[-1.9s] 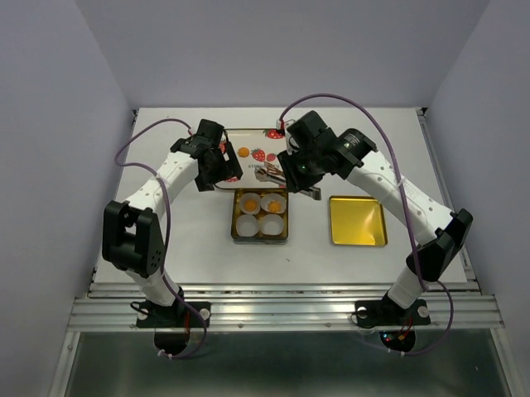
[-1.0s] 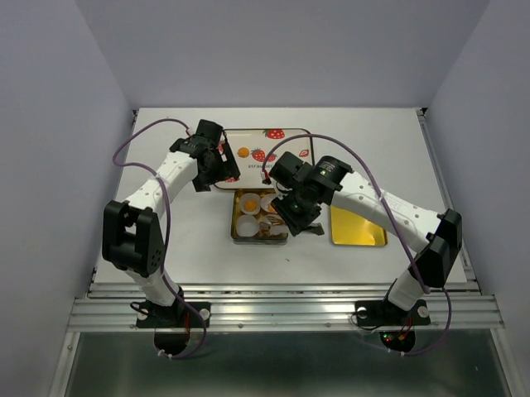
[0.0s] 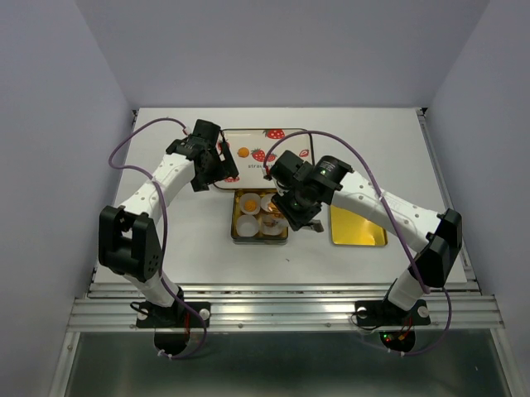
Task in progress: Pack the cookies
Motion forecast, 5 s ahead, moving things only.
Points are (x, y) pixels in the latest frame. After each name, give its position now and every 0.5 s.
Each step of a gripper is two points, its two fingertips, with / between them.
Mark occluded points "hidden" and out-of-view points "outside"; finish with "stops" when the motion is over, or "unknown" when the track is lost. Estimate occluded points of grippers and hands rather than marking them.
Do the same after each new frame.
metal tongs: (292, 223) (294, 224) (292, 223) (287, 215) (272, 185) (267, 167) (256, 164) (254, 163) (253, 164) (255, 165) (263, 163)
robot's left gripper: (209, 187)/(234, 177) (208, 188)/(233, 178) (207, 188)/(233, 178) (207, 188)/(232, 178) (205, 187)/(230, 176) (195, 191)/(219, 177) (195, 194)/(218, 180) (192, 194)/(216, 180) stops
robot's right gripper: (294, 227)/(302, 220) (296, 230)/(304, 223) (294, 230)/(303, 221) (291, 224)/(300, 217) (274, 192)/(284, 187) (268, 170)/(278, 166) (256, 169)/(266, 166) (255, 169)/(267, 164) (255, 173)/(266, 169) (256, 171)/(265, 167) (260, 167)/(268, 164)

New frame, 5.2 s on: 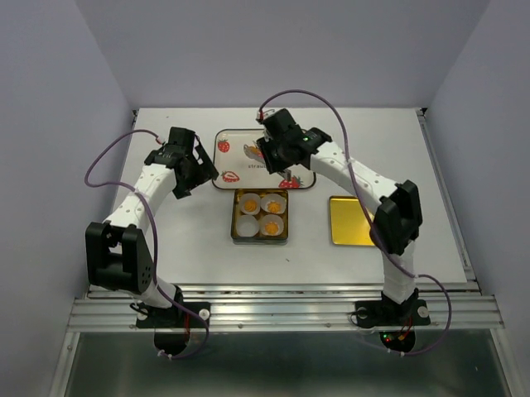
metal tongs: (267, 161) (274, 186) (276, 219) (275, 220) (274, 223) (274, 224) (274, 226) (273, 226) (272, 222) (287, 205) (322, 193)
round orange cookie: (253, 151) (250, 179) (247, 220) (246, 221) (247, 222) (247, 224) (248, 225) stops
robot's right gripper: (269, 167)/(277, 164) (272, 195)/(278, 189) (279, 225)/(284, 218) (278, 227)/(283, 220) (277, 229)/(282, 222) (276, 229)/(281, 222) (277, 232)/(282, 225) (276, 233)/(282, 224) (275, 230)/(282, 221) (274, 216)/(282, 209) (327, 193)/(337, 193)

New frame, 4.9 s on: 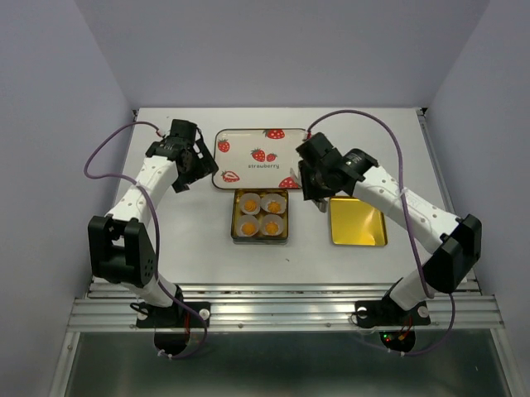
metal tongs: (307, 189) (363, 204) (363, 209) (346, 211) (347, 213) (335, 212) (331, 194) (315, 158) (304, 137) (329, 164) (340, 170)
gold tin lid: (358, 221) (358, 221) (358, 221) (358, 221) (358, 221) (351, 219) (341, 206) (301, 175) (306, 172) stops
robot's left gripper: (188, 187)/(213, 173) (189, 182)/(213, 169) (188, 183)/(213, 171) (188, 185)/(213, 173) (187, 188)/(212, 176) (185, 188)/(211, 176) (183, 187)/(209, 175) (182, 183)/(209, 171) (182, 182)/(208, 170) (184, 177)/(210, 164) (185, 185)/(210, 170)
robot's right gripper: (307, 195)/(317, 193) (366, 214)/(375, 216) (357, 213)/(366, 214) (343, 216)/(352, 216) (344, 219)/(353, 218) (335, 216)/(340, 215) (326, 196)/(332, 197) (311, 161)/(316, 161) (304, 144)/(309, 145) (326, 171)/(331, 172) (337, 176)/(342, 176)

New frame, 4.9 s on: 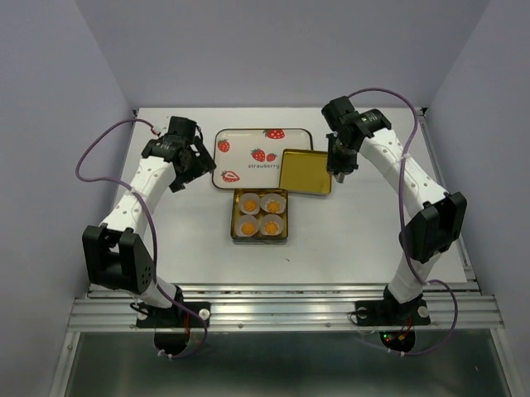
metal tongs: (339, 169) (344, 176) (343, 172) (334, 178) (336, 178) (340, 172) (340, 181) (339, 173) (338, 156) (333, 150) (325, 158)
gold tin lid: (306, 172) (305, 172) (300, 170) (302, 171) (304, 171) (304, 171) (304, 171) (307, 164) (313, 153) (324, 159) (327, 160)
robot's left gripper: (185, 186)/(210, 171) (188, 185)/(213, 171) (191, 186)/(217, 172) (193, 187)/(218, 174) (194, 187)/(220, 174) (196, 187)/(222, 175) (197, 187)/(223, 175) (201, 175)/(227, 164) (225, 153)/(251, 142) (241, 145)/(266, 134) (240, 147)/(264, 136)
robot's right gripper: (334, 174)/(339, 174) (338, 183)/(347, 184) (340, 176)/(349, 177) (332, 183)/(341, 184) (333, 183)/(342, 184) (336, 173)/(345, 175) (337, 187)/(344, 188) (341, 180)/(341, 180) (336, 161)/(337, 161) (330, 156)/(331, 156) (324, 166)/(326, 166)

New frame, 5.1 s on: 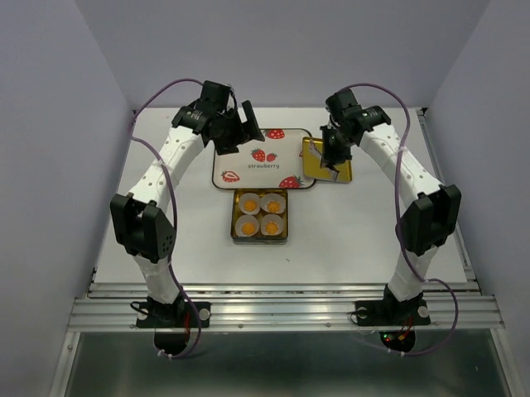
metal tongs: (324, 159) (313, 164) (312, 165) (309, 169) (307, 174) (308, 174) (311, 170) (331, 154) (384, 186) (380, 201) (364, 156)
gold tin lid: (327, 160) (327, 160) (327, 160) (327, 160) (326, 161) (331, 158) (337, 154) stops
robot's left gripper: (239, 150)/(264, 139) (232, 155)/(257, 145) (230, 157)/(256, 147) (228, 159)/(254, 149) (226, 161)/(252, 151) (222, 165)/(248, 156) (220, 164)/(246, 154) (216, 153)/(242, 142) (205, 154)/(230, 142) (195, 153)/(220, 140) (191, 144)/(216, 130)
robot's right gripper: (321, 167)/(323, 167) (311, 172)/(317, 171) (310, 168)/(318, 167) (307, 171)/(320, 169) (305, 181)/(316, 178) (312, 182)/(318, 179) (312, 175)/(313, 175) (323, 154)/(325, 154) (384, 196)/(386, 197) (376, 207)/(377, 208) (363, 162)/(365, 163)

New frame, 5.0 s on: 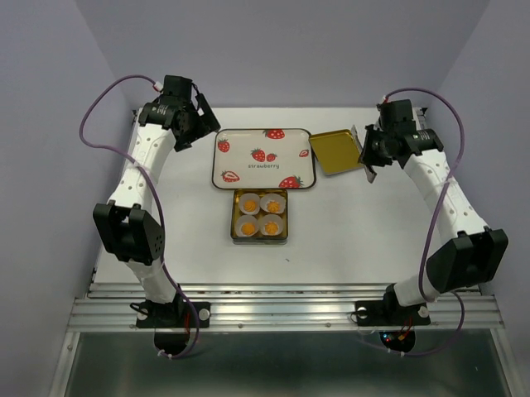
metal tongs: (363, 153) (345, 159) (340, 162) (333, 164) (333, 164) (349, 162) (393, 174) (399, 205) (397, 211) stops
robot's left gripper: (190, 144)/(215, 130) (189, 144)/(214, 130) (187, 146)/(212, 132) (187, 146)/(212, 132) (187, 147)/(212, 133) (186, 147)/(211, 133) (187, 156)/(212, 143) (187, 156)/(212, 143) (186, 156)/(211, 142) (186, 156)/(211, 142) (186, 165)/(211, 152)
robot's right gripper: (361, 161)/(363, 161) (342, 167)/(344, 166) (337, 170)/(344, 169) (333, 168)/(343, 166) (332, 170)/(342, 168) (338, 158)/(347, 157) (394, 182)/(404, 185) (391, 205)/(407, 209) (382, 172)/(410, 176) (314, 160)/(332, 157) (316, 166)/(326, 165)

